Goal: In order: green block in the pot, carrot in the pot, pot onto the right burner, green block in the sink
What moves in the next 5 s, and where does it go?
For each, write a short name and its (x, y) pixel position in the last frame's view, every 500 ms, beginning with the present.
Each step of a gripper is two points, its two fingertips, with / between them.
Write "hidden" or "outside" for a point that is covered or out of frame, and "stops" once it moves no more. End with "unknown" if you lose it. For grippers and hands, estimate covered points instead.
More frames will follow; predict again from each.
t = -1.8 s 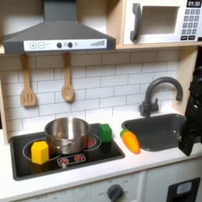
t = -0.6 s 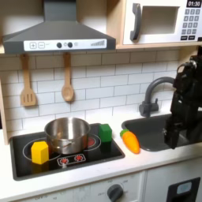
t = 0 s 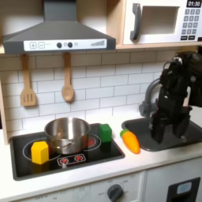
gripper: (158, 140)/(175, 135) (146, 136)/(162, 131) (133, 132)/(150, 127) (125, 126)/(141, 122) (116, 123)/(131, 119) (108, 122)/(123, 118) (103, 121)/(118, 118) (104, 121)/(119, 119) (101, 122)/(116, 120) (100, 125)/(114, 122) (100, 128)/(114, 125)

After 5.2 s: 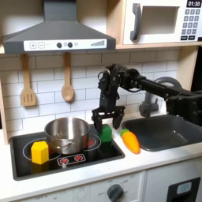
green block: (105, 133) (105, 133) (105, 133) (107, 133) (107, 133) (108, 125) (107, 112) (97, 105) (82, 106) (79, 120) (74, 129)
gripper: (99, 129)/(113, 126) (98, 132)/(112, 129) (99, 137)/(113, 134) (102, 137)/(110, 135) (103, 137)/(111, 135) (105, 129)/(112, 127) (105, 114)/(112, 113) (92, 107)/(99, 105) (76, 110)/(83, 108) (74, 124)/(81, 122) (71, 127)/(79, 125)

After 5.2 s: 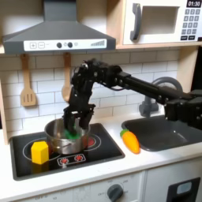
gripper: (68, 129)/(80, 126) (68, 132)/(81, 128) (74, 134)/(79, 133) (79, 136)/(79, 136) (86, 132)/(86, 132) (92, 128)/(93, 128) (99, 123)/(110, 120) (114, 127)/(130, 123) (122, 132)/(138, 128) (124, 136)/(140, 132) (127, 139)/(143, 137)

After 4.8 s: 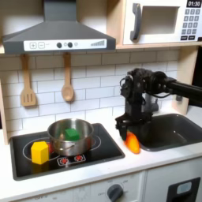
orange toy carrot: (130, 141) (130, 141) (130, 141) (131, 141) (131, 137) (124, 127) (113, 116) (102, 109) (91, 113) (80, 117) (75, 125)
gripper: (126, 138)/(142, 135) (126, 141)/(142, 138) (123, 146)/(139, 143) (127, 146)/(138, 145) (126, 143)/(137, 142) (124, 128)/(134, 126) (113, 112)/(123, 111) (96, 112)/(106, 111) (81, 116)/(91, 114) (74, 120)/(84, 118) (70, 122)/(85, 119)

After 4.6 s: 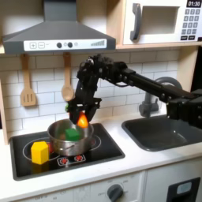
green block: (72, 136) (72, 136) (72, 135) (73, 135) (78, 135) (88, 136) (95, 136) (97, 137) stops
orange toy carrot: (78, 117) (74, 127) (69, 137) (68, 141) (73, 141) (83, 141) (91, 141) (94, 141) stops
steel pot: (71, 137) (71, 137) (71, 137) (71, 137) (76, 137) (86, 138) (94, 139) (95, 139) stops
gripper: (73, 120)/(84, 119) (70, 122)/(85, 119) (72, 127)/(86, 124) (79, 130)/(83, 130) (90, 131)/(90, 131) (102, 131)/(102, 131) (110, 133)/(110, 133) (106, 128)/(110, 127) (93, 126)/(107, 123) (90, 128)/(105, 125) (90, 132)/(105, 128)

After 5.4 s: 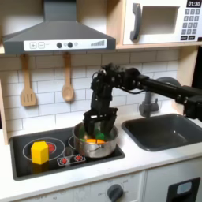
green block: (97, 137) (97, 137) (97, 137) (97, 137) (97, 137) (97, 137) (97, 135) (100, 127) (107, 117) (118, 112) (125, 114)
gripper: (90, 133)/(104, 130) (89, 134)/(103, 131) (89, 133)/(103, 130) (89, 134)/(103, 131) (89, 137)/(103, 134) (91, 138)/(101, 135) (93, 136)/(100, 135) (95, 125)/(102, 124) (103, 114)/(110, 112) (115, 108)/(122, 106) (128, 112)/(136, 110)

